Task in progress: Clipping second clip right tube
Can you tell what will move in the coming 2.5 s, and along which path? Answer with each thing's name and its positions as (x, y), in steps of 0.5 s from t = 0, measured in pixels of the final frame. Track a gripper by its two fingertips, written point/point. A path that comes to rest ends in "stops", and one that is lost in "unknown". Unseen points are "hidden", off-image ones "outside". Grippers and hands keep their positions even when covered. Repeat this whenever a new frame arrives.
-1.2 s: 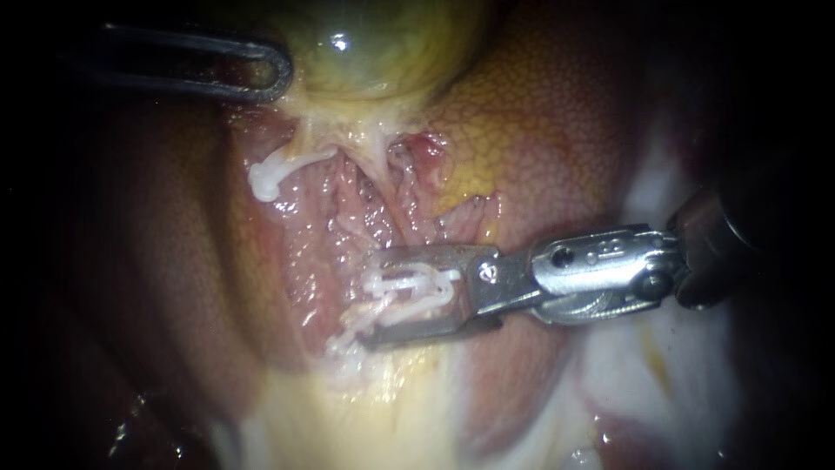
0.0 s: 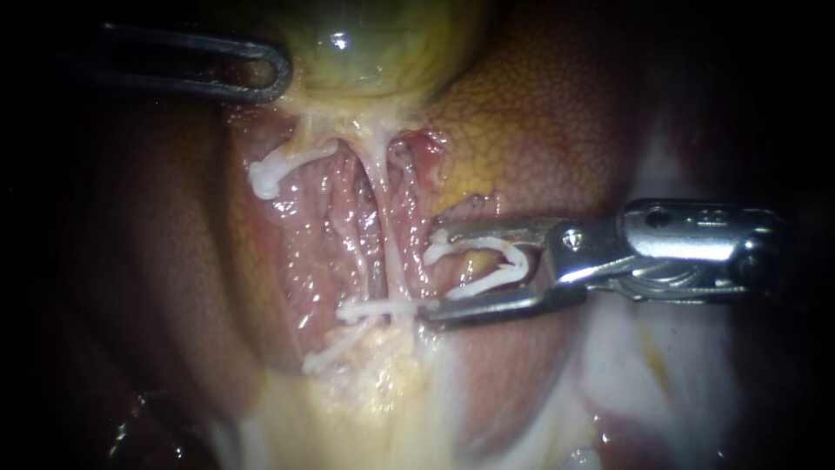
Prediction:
white surgical clip: (478, 266) (449, 265) (399, 277) (392, 289) (386, 290) (381, 286)
right gripper: (437, 231)/(423, 317) (407, 238)/(395, 311) (351, 251)/(354, 325) (336, 270)/(345, 335) (326, 282)/(333, 321) (320, 279)/(325, 309)

